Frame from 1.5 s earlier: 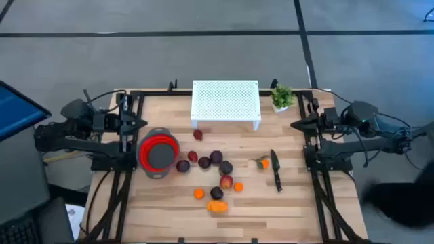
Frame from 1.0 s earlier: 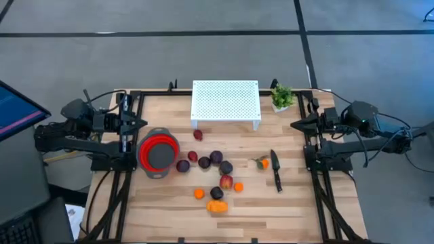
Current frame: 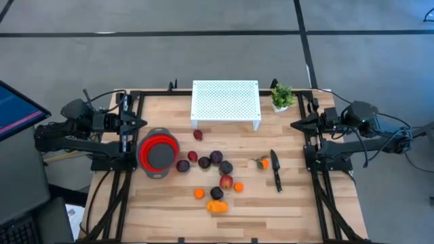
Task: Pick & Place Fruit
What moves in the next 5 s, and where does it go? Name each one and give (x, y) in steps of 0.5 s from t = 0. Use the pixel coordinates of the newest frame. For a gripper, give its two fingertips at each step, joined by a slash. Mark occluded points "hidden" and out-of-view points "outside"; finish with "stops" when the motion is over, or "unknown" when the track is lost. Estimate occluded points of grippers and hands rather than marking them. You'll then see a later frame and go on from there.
robot's left gripper: (149, 123)/(149, 123) (149, 123)/(149, 123) (149, 122)/(149, 122) (163, 122)/(163, 122) (180, 124)/(180, 124) (181, 125)/(181, 125) (189, 121)/(188, 126) (187, 114)/(188, 119) (188, 116)/(188, 117) (189, 114)/(189, 121) (189, 118)/(189, 118)
robot's right gripper: (290, 125)/(290, 125) (290, 125)/(290, 125) (304, 113)/(304, 113) (318, 93)/(318, 93) (289, 99)/(289, 99) (267, 107)/(267, 107) (249, 114)/(249, 111) (247, 114)/(248, 108) (247, 111)/(248, 108) (246, 116)/(248, 106) (247, 111)/(248, 109)

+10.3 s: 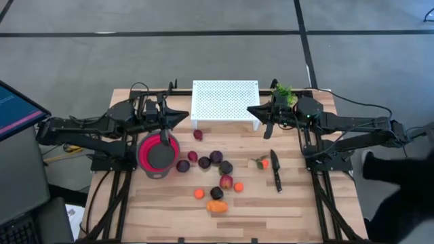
robot's left gripper: (189, 113)/(189, 113) (189, 112)/(189, 112) (189, 111)/(189, 114) (189, 109)/(190, 118) (193, 109)/(195, 116) (204, 122)/(205, 128) (172, 90)/(176, 94) (179, 115)/(181, 119) (172, 132)/(174, 136) (155, 136)/(159, 139) (145, 135)/(149, 138)

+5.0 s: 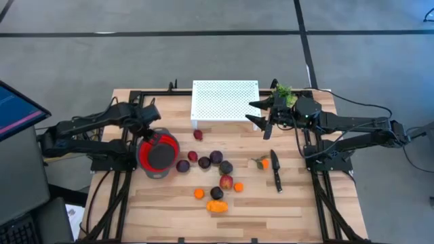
red and gray colander: (158, 153) (157, 152) (155, 150) (159, 152) (159, 152) (161, 153) (164, 154) (173, 141) (186, 120) (201, 98) (209, 91)
robot's left gripper: (145, 135)/(149, 138) (143, 139)/(148, 142) (143, 138)/(147, 141) (144, 134)/(149, 138) (146, 135)/(150, 138) (146, 141)/(150, 144) (149, 142)/(150, 143) (159, 132)/(160, 132) (168, 113)/(168, 113) (185, 89)/(185, 89) (192, 85)/(193, 85)

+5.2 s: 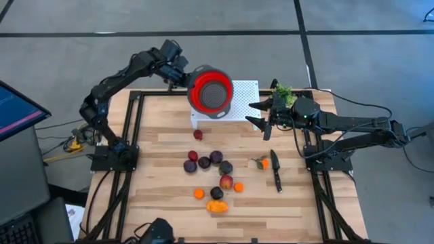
robot's left gripper: (193, 87)/(194, 87) (193, 87)/(193, 87) (193, 90)/(193, 90) (193, 84)/(196, 85) (182, 71)/(187, 73) (182, 73)/(184, 78) (195, 102)/(194, 109) (198, 135)/(197, 141) (195, 145)/(194, 152) (195, 140)/(195, 146) (193, 140)/(194, 146)

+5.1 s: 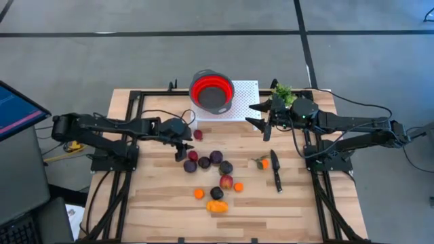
small red fruit: (193, 157) (193, 157) (194, 158) (193, 157) (194, 156) (194, 156) (195, 155) (196, 127) (195, 94) (201, 74) (205, 74)
robot's left gripper: (193, 141)/(194, 147) (194, 150)/(194, 156) (196, 153)/(196, 159) (196, 150)/(195, 161) (195, 151)/(195, 161) (196, 152)/(196, 160) (198, 152)/(197, 159) (201, 125)/(202, 133) (194, 86)/(197, 94) (202, 69)/(206, 75) (206, 71)/(210, 77)

